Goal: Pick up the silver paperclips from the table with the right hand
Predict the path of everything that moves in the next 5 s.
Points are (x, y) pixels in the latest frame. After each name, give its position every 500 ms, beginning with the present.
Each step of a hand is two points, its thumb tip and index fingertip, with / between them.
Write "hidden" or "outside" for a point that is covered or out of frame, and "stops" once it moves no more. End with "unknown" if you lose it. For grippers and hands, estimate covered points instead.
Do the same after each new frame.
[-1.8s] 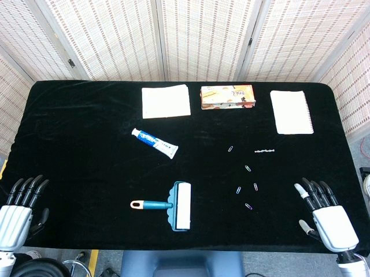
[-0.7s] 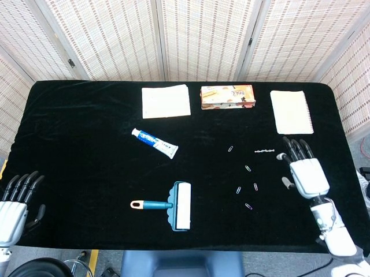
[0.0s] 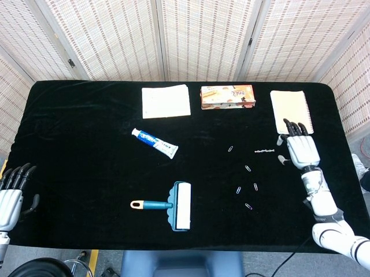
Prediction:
silver beaded magnet rod: (264, 151) (264, 151) (264, 151) (264, 151) (264, 151) (264, 151) (264, 151) (264, 151) (265, 151) (267, 147) (268, 142)
left robot hand: (38, 195)/(36, 167) (29, 190)/(26, 163) (31, 192)/(28, 164) (32, 192)/(29, 164) (32, 193)/(30, 164) stops
right robot hand: (279, 156)/(278, 144) (268, 147)/(265, 141) (265, 152)/(262, 145) (263, 154)/(259, 146) (262, 154)/(258, 147) (262, 154)/(259, 149) (261, 154)/(258, 149) (259, 154)/(256, 150) (259, 154)/(257, 151) (260, 151)/(259, 147) (261, 146)/(260, 143)

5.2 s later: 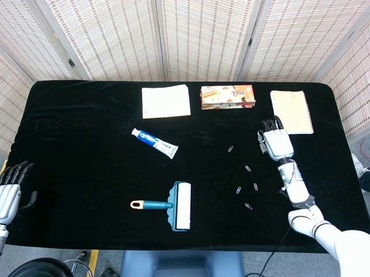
silver beaded magnet rod: (268, 140) (246, 144) (228, 149) (230, 151) (242, 161) (247, 169) (247, 171) (247, 175) (243, 186) (238, 192) (242, 188)
left robot hand: (35, 192)/(34, 163) (31, 193)/(28, 164) (21, 196)/(16, 167) (23, 196)/(17, 167) (26, 195)/(21, 167) (28, 195)/(23, 167) (27, 195)/(23, 167) (29, 195)/(25, 167) (30, 194)/(27, 167) (26, 196)/(22, 167) (27, 195)/(23, 167)
right robot hand: (261, 144)/(260, 141) (240, 148)/(239, 145) (223, 154)/(220, 150) (224, 156)/(221, 152) (236, 167)/(233, 163) (242, 174)/(239, 171) (241, 176)/(239, 173) (243, 181)/(241, 177) (239, 192)/(236, 188) (235, 197)/(231, 194) (238, 193)/(235, 190)

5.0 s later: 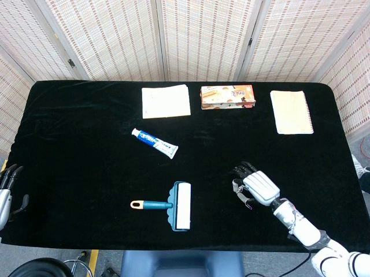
silver beaded magnet rod: (242, 188) (256, 188) (257, 189) (257, 188) (258, 180) (260, 171) hidden hidden (247, 160) stops
silver paperclip: (241, 188) (255, 188) (256, 190) (255, 188) (257, 181) (259, 172) hidden hidden (247, 160) stops
silver paperclip: hidden (256, 187) (257, 190) (258, 188) (260, 186) hidden hidden hidden (257, 158) stops
left robot hand: (27, 195)/(23, 167) (29, 194)/(25, 166) (30, 194)/(27, 166) (30, 194)/(27, 166) (31, 194)/(27, 166) (31, 194)/(28, 166) (31, 193)/(28, 165) (30, 193)/(27, 165) (30, 193)/(27, 166) (38, 196)/(36, 168) (41, 199)/(41, 170)
right robot hand: (238, 193)/(235, 190) (252, 193)/(249, 190) (251, 195)/(249, 192) (252, 194)/(249, 190) (254, 186)/(252, 182) (260, 168)/(257, 165) (263, 156)/(261, 153) (260, 159)/(257, 152) (264, 162)/(251, 137) (302, 182)/(298, 152) (310, 196)/(308, 164)

